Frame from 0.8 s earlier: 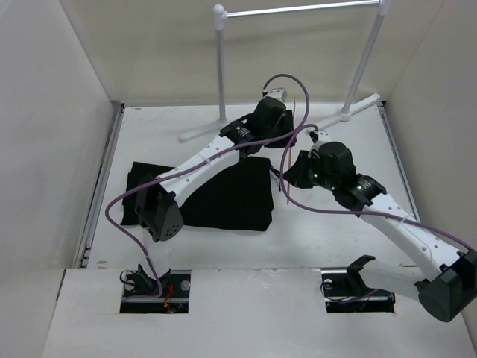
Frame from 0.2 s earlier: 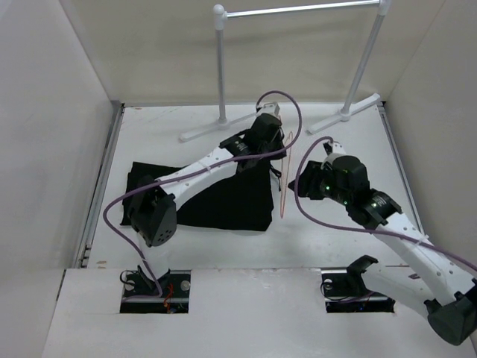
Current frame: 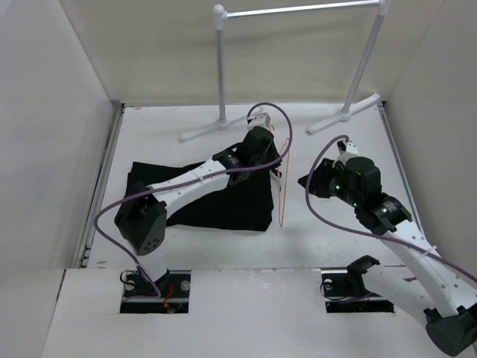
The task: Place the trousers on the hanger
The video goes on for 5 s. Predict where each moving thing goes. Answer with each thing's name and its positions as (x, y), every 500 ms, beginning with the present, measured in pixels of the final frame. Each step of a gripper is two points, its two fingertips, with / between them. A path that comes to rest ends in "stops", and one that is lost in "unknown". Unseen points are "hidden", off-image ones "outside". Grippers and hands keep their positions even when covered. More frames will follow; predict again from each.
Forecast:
black trousers: (201, 195) (201, 195) (201, 195) (207, 194) (217, 196) (222, 196) (224, 175) (236, 158) (256, 166) (252, 161) (281, 125)
pink wire hanger: (282, 177) (277, 197) (275, 201) (248, 196) (220, 200) (218, 198) (226, 167) (238, 138) (252, 143) (258, 141) (286, 97)
robot's left gripper: (280, 159)/(281, 159) (270, 181)/(272, 181) (264, 188)/(266, 188) (244, 184)/(245, 184) (205, 188)/(206, 187) (211, 185)/(213, 185) (217, 160)/(219, 160) (240, 108)/(242, 108) (260, 120)/(261, 121) (249, 117)/(261, 118) (191, 108)/(223, 103)
robot's right gripper: (298, 180)/(300, 180) (277, 190)/(281, 191) (263, 195)/(272, 199) (269, 195)/(269, 195) (287, 189)/(287, 189) (287, 192)/(288, 193) (288, 182)/(298, 189) (270, 149)/(279, 146) (240, 162)/(247, 160) (244, 156)/(244, 156) (264, 111)/(264, 111)

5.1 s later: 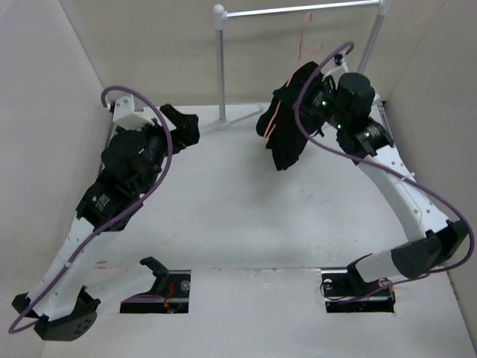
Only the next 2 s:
black trousers: (291, 114) (315, 91) (315, 90) (316, 92) (317, 94)
pink wire hanger: (295, 84) (317, 54) (320, 57) stops
robot's left gripper: (168, 125)/(199, 115) (196, 200)/(222, 192) (198, 187)/(222, 176) (194, 173)/(219, 161) (209, 179)/(235, 171)
robot's right gripper: (275, 91)/(276, 91) (301, 56)/(301, 56) (304, 65)/(305, 67) (308, 58)/(321, 74) (324, 146)/(341, 159)

